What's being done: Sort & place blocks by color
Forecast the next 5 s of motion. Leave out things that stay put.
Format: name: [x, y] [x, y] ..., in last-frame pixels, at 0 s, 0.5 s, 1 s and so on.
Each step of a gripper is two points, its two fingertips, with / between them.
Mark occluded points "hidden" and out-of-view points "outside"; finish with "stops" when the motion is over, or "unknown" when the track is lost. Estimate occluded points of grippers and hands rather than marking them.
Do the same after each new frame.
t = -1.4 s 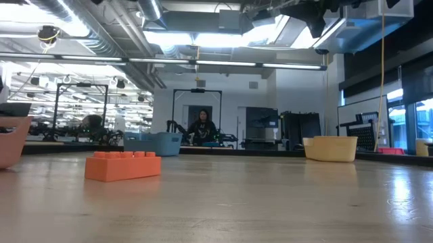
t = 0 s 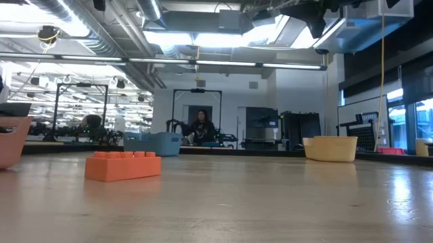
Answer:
red toy brick: hidden hidden hidden hidden hidden hidden hidden hidden hidden [389, 127] [305, 76]
robot's right gripper: outside/[280, 12] outside/[280, 10] outside/[280, 11] outside/[284, 10] [428, 54]/outside outside outside outside outside [395, 134]/[389, 137] [257, 66]/[258, 79]

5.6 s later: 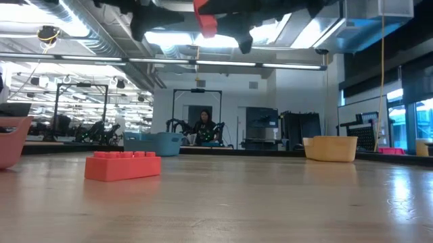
red toy brick: [205, 15] [194, 14] [192, 7] [188, 9] [167, 7] [141, 5] [136, 5] [136, 5] [154, 50] [160, 111] [155, 133]
robot's left gripper: [186, 18]/outside [194, 15]/outside [197, 1]/outside [196, 0]/outside outside outside outside outside [163, 33]/[166, 25] [164, 111]/[169, 109] [160, 134]/[166, 133]
robot's right gripper: [200, 15]/[201, 28] [189, 8]/[190, 23] outside/[187, 13] outside/[187, 11] [234, 21]/[234, 48] outside/[248, 13] outside/[253, 2] outside/[252, 12] outside/[252, 11] outside/[252, 12] outside/[253, 20]

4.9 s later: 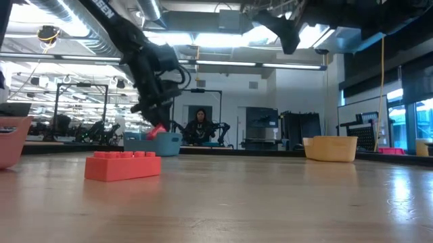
red toy brick: [156, 132] [152, 140] hidden hidden hidden hidden hidden hidden hidden hidden hidden
robot's left gripper: [162, 130]/[168, 128] [156, 139]/[162, 140] [155, 131]/[164, 132] [188, 47]/[193, 36] outside outside stops

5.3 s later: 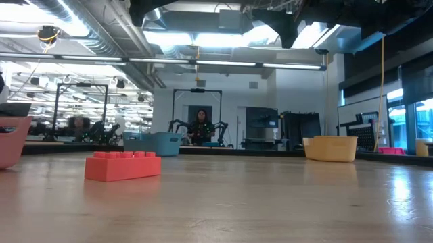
red toy brick: [122, 166] [122, 166] [122, 166] [122, 166] [122, 166] [122, 166] [124, 166] [131, 166] [130, 155] [139, 85] [161, 24]
robot's left gripper: outside outside outside outside [117, 39]/[130, 17] [125, 105]/[151, 96] [121, 145]/[149, 144] [117, 171]/[144, 176] [117, 163]/[126, 168] [127, 86]/[130, 88] [172, 26]/[172, 15]
robot's right gripper: outside/[252, 13] outside/[252, 13] outside/[252, 13] outside/[252, 15] outside/[252, 26] [260, 2]/[254, 37] [260, 2]/[254, 37] [260, 2]/[254, 37] [260, 1]/[254, 37] outside/[253, 31] outside/[252, 23]

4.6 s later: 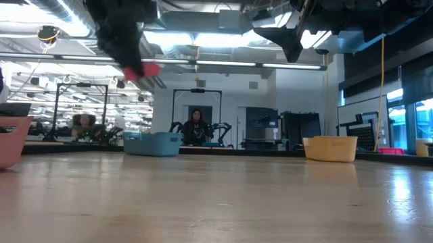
red toy brick: [142, 71] [166, 13] [166, 12] [166, 12] [168, 50] [165, 107] hidden hidden hidden hidden hidden
robot's left gripper: [138, 77]/[141, 77] [172, 23]/[172, 11] [171, 21]/[171, 9] [171, 21]/[171, 9] [173, 46]/[178, 38] [159, 115]/[165, 113] [154, 135]/[160, 134] [150, 131]/[162, 131] [192, 52]/[199, 40] outside outside
robot's right gripper: outside/[253, 31] outside/[252, 18] outside/[252, 15] outside/[252, 16] outside/[252, 20] outside/[252, 23] outside/[252, 24] outside/[252, 24] outside/[252, 24] outside outside

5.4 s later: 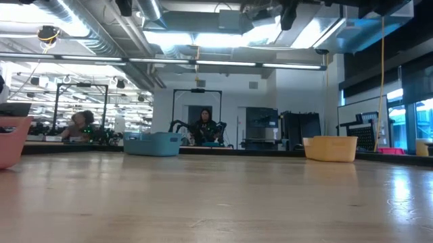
robot's left gripper: outside outside [108, 1]/[107, 1] [113, 28]/[113, 28] [111, 52]/[111, 52] [114, 55]/[113, 54] stops
robot's right gripper: outside outside outside outside outside outside outside [335, 70]/[335, 70] [344, 76]/[343, 77] [345, 65]/[344, 67] [346, 59]/[345, 60]

